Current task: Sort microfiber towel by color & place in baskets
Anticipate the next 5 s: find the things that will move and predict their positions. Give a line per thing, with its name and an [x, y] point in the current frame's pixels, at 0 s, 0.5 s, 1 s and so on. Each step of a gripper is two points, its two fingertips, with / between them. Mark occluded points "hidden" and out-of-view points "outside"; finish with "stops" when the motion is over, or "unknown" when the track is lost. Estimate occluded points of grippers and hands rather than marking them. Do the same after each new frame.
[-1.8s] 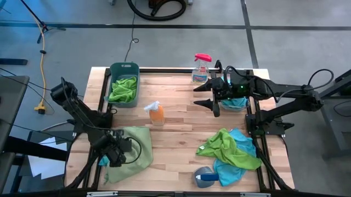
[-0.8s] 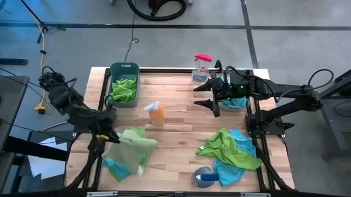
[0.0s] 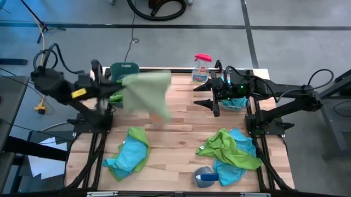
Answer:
pale green towel: [147, 94] [128, 58] [121, 72] [119, 83] [124, 81] [126, 82] [126, 84] stops
robot's left gripper: [127, 85]/[127, 85] [114, 48]/[114, 48] [111, 60]/[111, 60] [123, 71]/[123, 71] [136, 72]/[136, 72] [119, 77]/[119, 78] [121, 93]/[121, 93] [122, 95]/[122, 95] [119, 90]/[121, 95] [119, 78]/[122, 84] [127, 72]/[132, 77]

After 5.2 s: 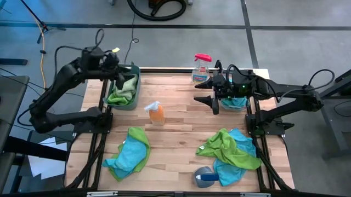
bright green towel: [227, 150] [227, 150] [227, 150] [227, 150] [227, 151] [228, 151] [219, 142] [195, 125] [185, 126] [187, 126] [184, 127]
robot's left gripper: [130, 71]/[134, 76] [145, 77]/[146, 85] [160, 111]/[159, 121] [154, 101]/[154, 111] [154, 101]/[155, 110] [154, 100]/[155, 110] [146, 94]/[147, 104] [158, 99]/[159, 110] [181, 116]/[178, 126] [186, 108]/[185, 118] [190, 122]/[187, 132]
robot's right gripper: [194, 99]/[195, 88] [194, 99]/[195, 88] [212, 124]/[214, 117] [228, 142]/[235, 137] [223, 145]/[230, 142] [225, 146]/[227, 144] [229, 137]/[229, 137] [201, 121]/[201, 121] [193, 115]/[193, 115] [191, 119]/[191, 119] [180, 122]/[180, 122]

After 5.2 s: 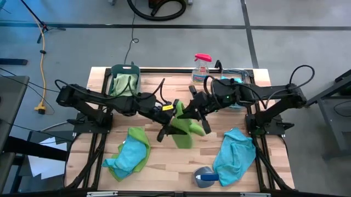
bright green towel: [185, 126] [177, 126] [157, 104] [140, 90] [122, 75] [122, 79] [122, 81] [121, 82] [122, 86] stops
robot's left gripper: [191, 125]/[187, 134] [187, 121]/[186, 121] [162, 92]/[162, 92] [118, 51]/[118, 51] [122, 56]/[122, 56] [127, 72]/[127, 72] [133, 75]/[133, 75] [127, 75]/[128, 75] [128, 84]/[128, 84] [129, 90]/[129, 90] [128, 85]/[134, 87]
robot's right gripper: [178, 117]/[178, 117] [178, 116]/[178, 115] [192, 111]/[191, 100] [194, 106]/[194, 95] [193, 101]/[194, 91] [193, 102]/[195, 91] [193, 102]/[195, 91] [193, 102]/[194, 91] [193, 102]/[195, 92] [192, 103]/[193, 93] [190, 105]/[191, 95]

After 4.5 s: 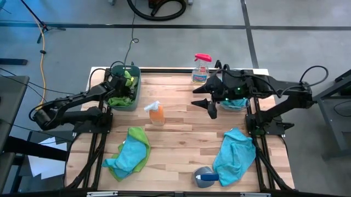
bright green towel: [123, 88] [124, 87] [125, 86] [127, 86] [129, 89] [129, 89] [129, 88] [129, 88] [129, 86] [130, 80] [124, 80]
robot's left gripper: [129, 90]/[129, 90] [128, 85]/[134, 87] [133, 76]/[138, 80] [124, 74]/[130, 79] [121, 74]/[126, 79] [139, 83]/[143, 89] [144, 81]/[146, 88] [145, 84]/[146, 91] [145, 85]/[145, 85] [134, 68]/[134, 68] [117, 73]/[117, 73]

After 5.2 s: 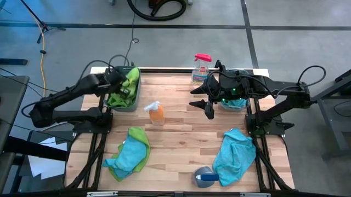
robot's left gripper: [118, 84]/[118, 84] [118, 95]/[118, 95] [121, 91]/[121, 92] [117, 83]/[121, 86] [127, 75]/[132, 79] [127, 76]/[132, 79] [121, 76]/[126, 80] [127, 60]/[132, 63] [138, 78]/[139, 83] [148, 85]/[149, 93] [150, 112]/[149, 119]
robot's right gripper: [189, 104]/[191, 93] [190, 104]/[191, 93] [190, 104]/[191, 93] [191, 105]/[192, 94] [191, 105]/[192, 94] [191, 105]/[192, 95] [191, 105]/[192, 95] [188, 99]/[190, 89] [188, 95]/[190, 84] stops

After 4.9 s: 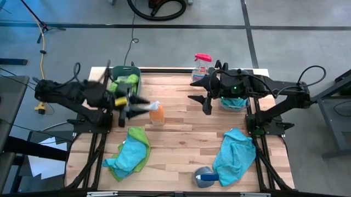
blue towel: [127, 157] [127, 157] [128, 156] [129, 154] [130, 151] [139, 135] [163, 109] [176, 96] [176, 93] stops
robot's left gripper: [150, 102]/[149, 109] [134, 154]/[134, 162] [127, 165]/[126, 173] [125, 162]/[124, 169] [125, 159]/[125, 159] [131, 135]/[131, 135] [158, 103]/[158, 103] [176, 88]/[176, 88] [177, 86]/[177, 86] [178, 87]/[178, 87] [180, 87]/[180, 87]
robot's right gripper: [188, 97]/[190, 86] [188, 95]/[191, 84] [189, 92]/[191, 82] [189, 93]/[192, 83] [190, 93]/[192, 83] [190, 102]/[190, 91] [189, 113]/[187, 101] [187, 96]/[189, 84] [181, 98]/[183, 86] [173, 95]/[176, 83] [174, 89]/[174, 87]

